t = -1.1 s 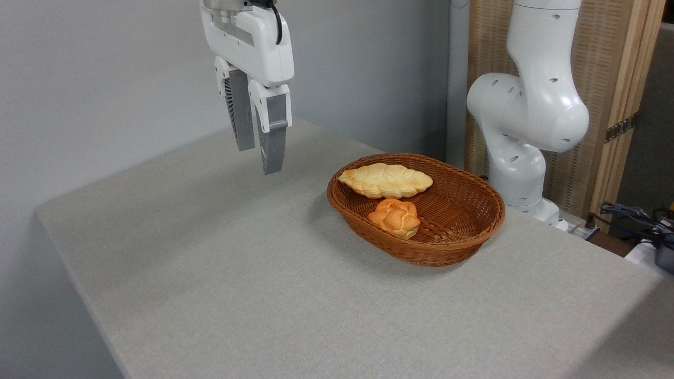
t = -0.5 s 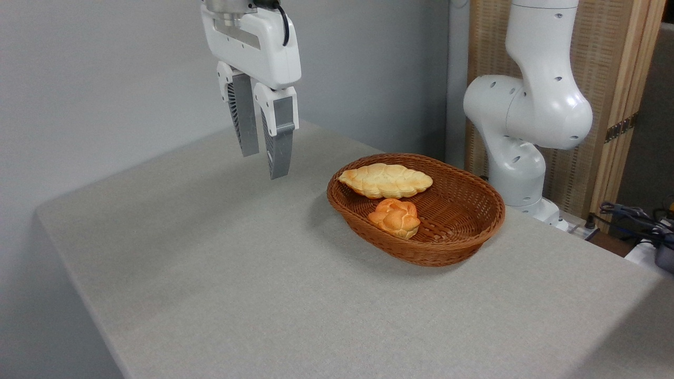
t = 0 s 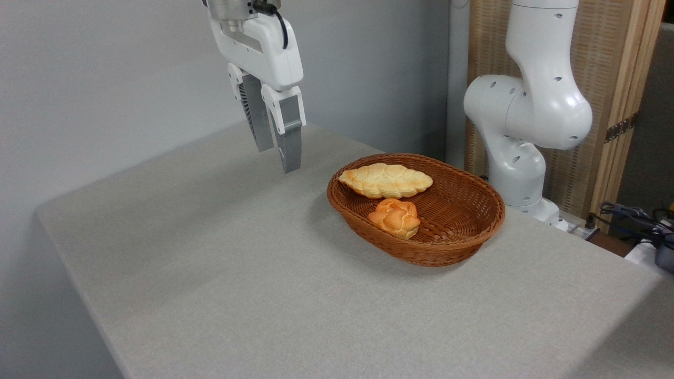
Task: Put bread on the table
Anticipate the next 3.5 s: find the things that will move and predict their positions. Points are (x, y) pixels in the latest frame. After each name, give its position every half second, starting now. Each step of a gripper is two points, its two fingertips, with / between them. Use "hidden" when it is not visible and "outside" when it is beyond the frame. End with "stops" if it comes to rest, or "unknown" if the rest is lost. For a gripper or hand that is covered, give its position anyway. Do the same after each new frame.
round orange bread roll: (394, 219) (394, 219) (394, 219) (394, 219) (394, 219) (395, 219) (347, 217) (309, 216)
robot gripper: (293, 169)/(265, 149) (331, 192)/(311, 172) (375, 207)/(363, 191) (401, 216)/(390, 204) (400, 218)/(392, 208) (399, 220)/(394, 213) (351, 216)/(347, 209) (313, 213)/(310, 205)

